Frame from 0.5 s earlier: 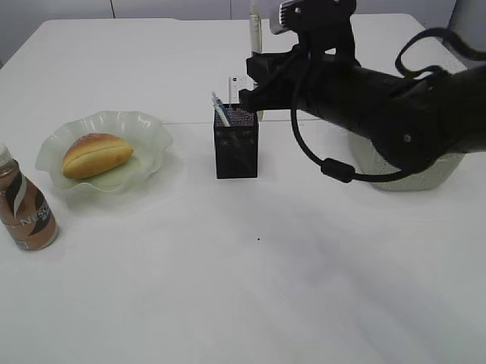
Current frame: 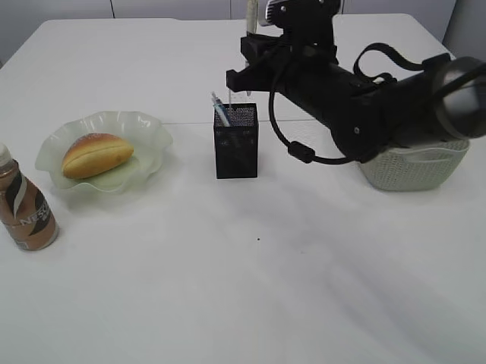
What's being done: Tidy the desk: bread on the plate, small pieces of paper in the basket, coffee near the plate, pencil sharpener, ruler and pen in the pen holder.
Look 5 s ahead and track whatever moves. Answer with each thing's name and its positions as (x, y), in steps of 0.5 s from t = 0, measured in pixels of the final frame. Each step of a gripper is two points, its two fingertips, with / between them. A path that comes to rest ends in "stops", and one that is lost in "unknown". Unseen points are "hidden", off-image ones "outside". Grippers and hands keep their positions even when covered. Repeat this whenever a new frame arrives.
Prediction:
cream white pen: (251, 38) (244, 58) (238, 78) (236, 95) (237, 109) (237, 123) (238, 130) stops
robot's right gripper: (248, 50)/(253, 49) (234, 58)/(239, 56) (232, 76)/(236, 74) (234, 83)/(239, 82) (229, 89)/(243, 84) (225, 68)/(243, 62) (246, 21)/(267, 14) outside outside stops

